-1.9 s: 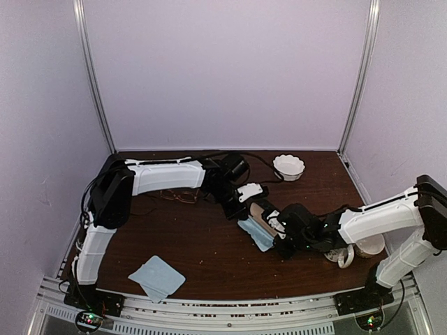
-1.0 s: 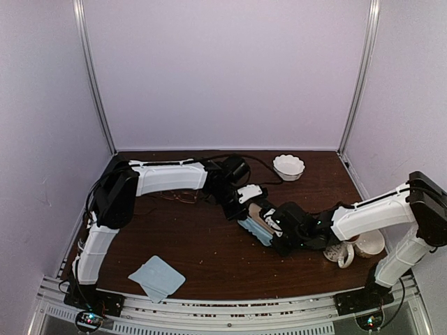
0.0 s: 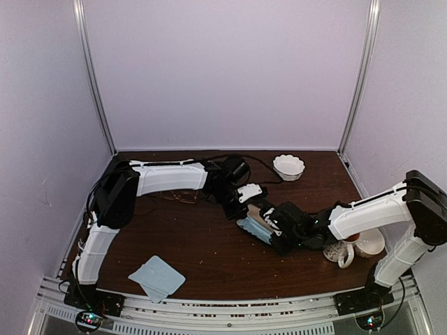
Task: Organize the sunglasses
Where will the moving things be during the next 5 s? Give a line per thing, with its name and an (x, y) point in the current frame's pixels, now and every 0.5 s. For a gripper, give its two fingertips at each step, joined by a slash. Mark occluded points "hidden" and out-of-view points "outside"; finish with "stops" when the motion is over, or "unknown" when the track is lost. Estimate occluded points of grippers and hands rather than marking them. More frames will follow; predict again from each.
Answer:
robot's left gripper: (244, 217)/(245, 218) (241, 217)/(244, 223) (236, 205)/(242, 216) (210, 197)/(218, 210) (164, 166)/(186, 190) (127, 171)/(155, 182) (123, 175)/(148, 175) (106, 195)/(124, 194) (112, 204)/(120, 204) (117, 206)/(119, 206) (118, 205)/(118, 205)
robot's right gripper: (274, 239)/(278, 235) (272, 239)/(282, 231) (277, 232)/(289, 224) (288, 215)/(302, 207) (294, 195)/(311, 188) (287, 188)/(317, 178) (288, 192)/(318, 184) (284, 202)/(314, 192) stops

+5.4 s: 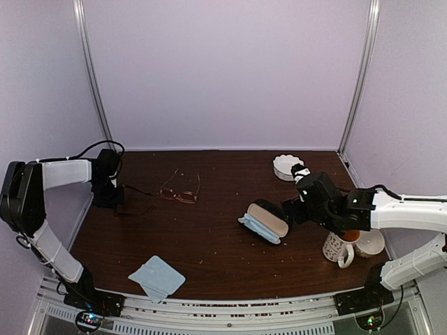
brown tinted sunglasses: (128, 200) (135, 197) (149, 194) (174, 196) (199, 200) (212, 199) (221, 195) (225, 193) (229, 191) (233, 189) (240, 187)
robot's left gripper: (115, 206)/(115, 206) (118, 204)/(119, 204) (134, 202)/(135, 202) (159, 205)/(159, 206) (183, 207)/(184, 207) (194, 207)/(194, 207) (202, 204)/(202, 205) (206, 203)/(206, 203) (211, 202)/(211, 203) (215, 201)/(216, 201) (222, 199)/(223, 200)
robot's right gripper: (284, 204)/(312, 193) (284, 202)/(313, 192) (287, 200)/(316, 191) (284, 204)/(311, 195) (273, 207)/(296, 200) (264, 195)/(281, 195) (257, 188)/(271, 191) (246, 188)/(259, 191) (241, 190)/(253, 193) (238, 189)/(249, 193) (236, 187)/(247, 190)

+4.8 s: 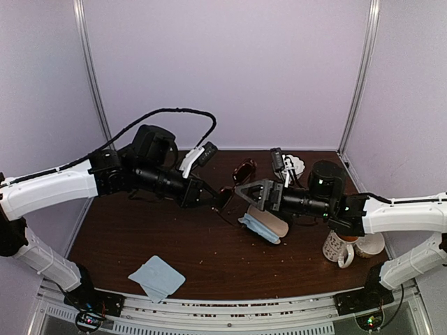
brown tinted sunglasses: (236, 187) (247, 187) (249, 187) (232, 193) (230, 183) (237, 170) (244, 165) (254, 164) (260, 165) (263, 166) (264, 167)
robot's left gripper: (219, 199)/(220, 200) (231, 202)/(231, 202) (232, 201)/(232, 202) (217, 207)/(217, 207) (212, 202)/(213, 202) (226, 182)/(226, 182) (233, 179)/(234, 179) (242, 180)/(242, 180) (248, 184)/(249, 184) stops
robot's right gripper: (237, 188)/(248, 192) (236, 186)/(246, 188) (241, 190)/(251, 186) (262, 194)/(275, 186) (279, 226)/(292, 211) (270, 248)/(277, 227) (262, 248)/(265, 224) (254, 231)/(258, 205) (251, 219)/(260, 192) (253, 220)/(259, 192) (256, 213)/(259, 184)

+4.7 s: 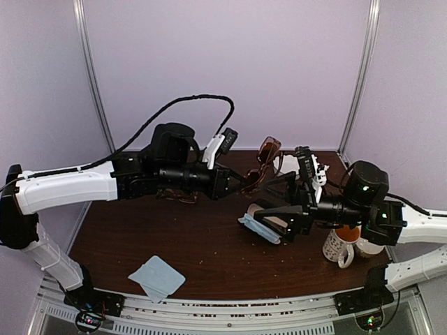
brown tinted sunglasses: (263, 167) (265, 167) (265, 172) (262, 186) (256, 201) (252, 217) (255, 225) (255, 225) (256, 225) (256, 225) (259, 229)
robot's left gripper: (247, 184)/(248, 184) (250, 187)/(250, 187) (249, 192)/(249, 192) (242, 203)/(243, 203) (234, 214)/(234, 215) (229, 229)/(229, 230) (232, 237)/(232, 237) (235, 237)/(235, 238) (236, 238)/(236, 238) (236, 236)/(237, 238) (234, 227)/(236, 236)
robot's right gripper: (255, 215)/(258, 186) (256, 210)/(260, 182) (262, 199)/(266, 172) (289, 188)/(296, 162) (304, 205)/(313, 182) (310, 218)/(313, 202) (292, 223)/(292, 212) (285, 219)/(284, 212) (284, 217)/(284, 215) (284, 218)/(284, 217) (284, 222)/(284, 221)

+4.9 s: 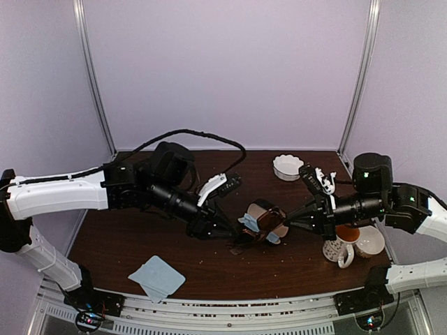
brown tinted sunglasses: (258, 229) (263, 228) (274, 206) (279, 197) (276, 209) (273, 215) (269, 220) (266, 220) (264, 218) (260, 221) (257, 224)
robot's left gripper: (235, 229)/(237, 237) (206, 201)/(221, 224) (162, 186)/(189, 204) (138, 182)/(166, 193) (140, 182)/(168, 192) stops
robot's right gripper: (284, 222)/(284, 221) (288, 224)/(288, 223) (298, 207)/(298, 206) (301, 202)/(302, 202) (294, 213)/(294, 214) (289, 224)/(289, 224) (284, 226)/(284, 226) (279, 226)/(279, 227) (278, 220)/(279, 221) (273, 224)/(274, 225) (271, 228)/(271, 229)

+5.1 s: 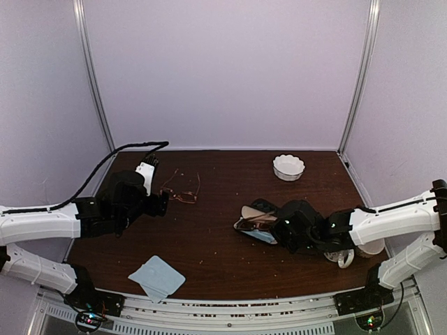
brown tinted sunglasses: (256, 224) (258, 228) (259, 230) stops
robot's left gripper: (142, 182)/(169, 191) (143, 182)/(169, 192) (152, 184)/(175, 194) (192, 206)/(208, 210) (228, 219)/(238, 222) (237, 228)/(244, 230) (241, 232)/(248, 234) (245, 230)/(251, 232) (245, 232)/(251, 233) stops
robot's right gripper: (271, 229)/(272, 231) (271, 234)/(276, 241) (269, 222)/(277, 225) (270, 213)/(272, 212) (270, 214)/(270, 214) (271, 217)/(271, 217) (267, 222)/(267, 222) (264, 228)/(264, 228) (261, 227)/(261, 227) (262, 227)/(263, 227) (267, 216)/(267, 216)

